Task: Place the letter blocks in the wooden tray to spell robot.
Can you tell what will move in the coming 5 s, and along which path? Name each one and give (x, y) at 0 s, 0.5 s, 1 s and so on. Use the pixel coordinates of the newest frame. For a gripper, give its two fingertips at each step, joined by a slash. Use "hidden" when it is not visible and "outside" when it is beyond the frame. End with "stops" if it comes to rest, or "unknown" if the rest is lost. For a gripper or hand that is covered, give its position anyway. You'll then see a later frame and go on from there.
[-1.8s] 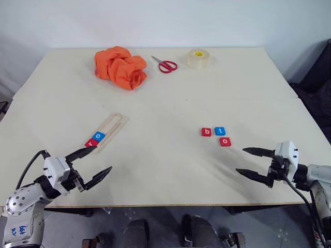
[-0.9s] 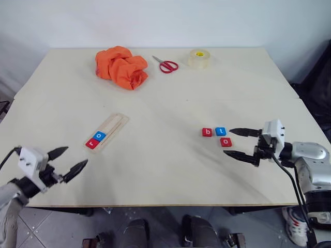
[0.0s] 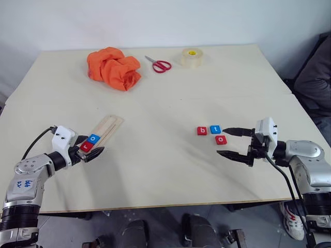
wooden tray: (101, 135) (100, 135) (99, 135) (100, 136) (115, 142) (146, 150) (177, 158) (179, 161) stops
red letter r block: (86, 146) (84, 147) (82, 147) (83, 147) (97, 150) (127, 153) (156, 155) (158, 157) stops
blue letter o block: (94, 139) (92, 139) (90, 139) (91, 140) (107, 145) (137, 150) (167, 154) (168, 158) stops
left gripper: (88, 136)/(104, 147) (87, 136)/(104, 146) (82, 135)/(99, 144) (86, 137)/(100, 147) (102, 140)/(113, 154) (134, 144)/(140, 161) (167, 147)/(167, 167) (161, 139)/(162, 163) (152, 138)/(153, 162) (141, 139)/(143, 163) (133, 139)/(135, 164)
right gripper: (222, 131)/(216, 151) (222, 129)/(216, 149) (222, 130)/(216, 150) (222, 131)/(217, 151) (226, 135)/(220, 155) (232, 139)/(227, 161) (238, 144)/(233, 167) (238, 140)/(232, 163) (237, 141)/(227, 159) (237, 143)/(220, 155) (236, 144)/(215, 152)

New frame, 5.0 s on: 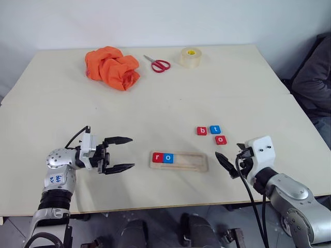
red letter b block: (202, 131) (202, 131) (202, 131) (198, 130) (198, 130) (197, 130) (201, 129) (212, 140) (215, 150) (216, 154) (217, 155)
left gripper: (133, 139)/(135, 164) (135, 144)/(136, 169) (137, 148)/(137, 174) (137, 151)/(137, 178) (137, 151)/(137, 178) (137, 151)/(137, 178) (135, 150)/(135, 177) (132, 147)/(133, 172) (133, 148)/(133, 173) (135, 150)/(135, 176) (137, 154)/(137, 181)
right gripper: (236, 144)/(215, 152) (222, 136)/(201, 143) (208, 128)/(186, 134) (207, 128)/(186, 135) (204, 127)/(183, 132) (203, 129)/(187, 132) (207, 128)/(196, 130) (218, 140)/(207, 140) (223, 147)/(207, 147) (225, 143)/(207, 151) (217, 144)/(207, 162)

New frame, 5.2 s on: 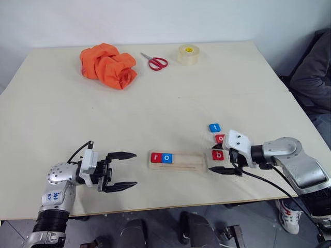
red letter b block: (218, 155) (211, 150) (203, 144) (192, 150) (184, 154) (178, 158) (178, 158) (176, 158) (175, 158) (176, 158) (178, 157)
left gripper: (137, 156)/(138, 182) (137, 154)/(138, 181) (137, 152)/(138, 179) (132, 153)/(134, 179) (127, 153)/(130, 180) (124, 153)/(126, 180) (125, 153)/(127, 180) (126, 153)/(129, 179) (127, 151)/(130, 178) (129, 149)/(132, 176) (131, 148)/(134, 173)
right gripper: (212, 148)/(208, 168) (207, 144)/(204, 160) (201, 138)/(198, 150) (189, 142)/(187, 157) (180, 144)/(177, 163) (173, 145)/(170, 167) (178, 152)/(177, 163) (181, 157)/(180, 159) (183, 152)/(183, 154) (201, 147)/(201, 149) (233, 147)/(223, 155)

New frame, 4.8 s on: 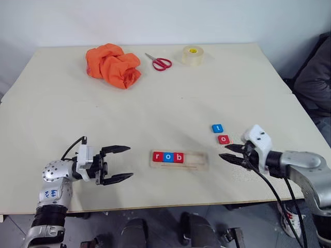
red letter o block: (223, 139) (223, 139) (222, 139) (222, 139) (223, 139) (222, 138) (222, 148) (224, 155) (226, 156) (226, 156) (225, 152)
right gripper: (224, 147)/(218, 154) (246, 146)/(230, 157) (253, 146)/(234, 156) (236, 138)/(216, 145) (227, 135)/(210, 138) (227, 137)/(214, 139) (227, 148)/(216, 149) (231, 152)/(214, 154) (234, 141)/(216, 155) (227, 144)/(222, 164) (224, 147)/(222, 158)

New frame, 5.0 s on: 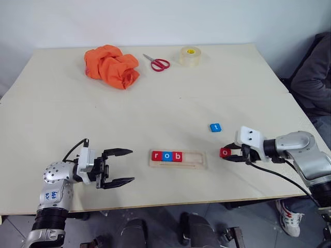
red letter o block: (225, 152) (192, 153) (189, 156) stops
left gripper: (133, 151)/(135, 178) (134, 150)/(136, 176) (134, 151)/(136, 177) (134, 152)/(137, 177) (135, 150)/(137, 176) (136, 149)/(138, 175) stops
right gripper: (224, 147)/(222, 158) (190, 148)/(189, 159) (187, 151)/(186, 162) (186, 151)/(185, 163) (185, 147)/(184, 165) (188, 155)/(186, 165) (188, 160)/(187, 163) (193, 152)/(191, 161) (224, 146)/(215, 160) (236, 136)/(220, 148) (225, 125)/(208, 132)

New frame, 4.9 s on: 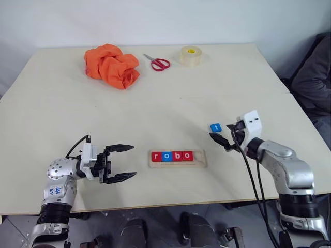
blue letter t block: (216, 128) (216, 128) (216, 129) (219, 136) (223, 143) (224, 151) (224, 151) (225, 152) (217, 149) (200, 149) (197, 154)
right gripper: (226, 125)/(209, 133) (223, 124)/(207, 130) (221, 127)/(206, 131) (225, 135)/(211, 138) (228, 143)/(216, 144) (231, 146)/(216, 150) (229, 141)/(214, 155) (223, 144)/(218, 160) (212, 145)/(210, 155) (195, 144)/(193, 154) (192, 149)/(190, 160)

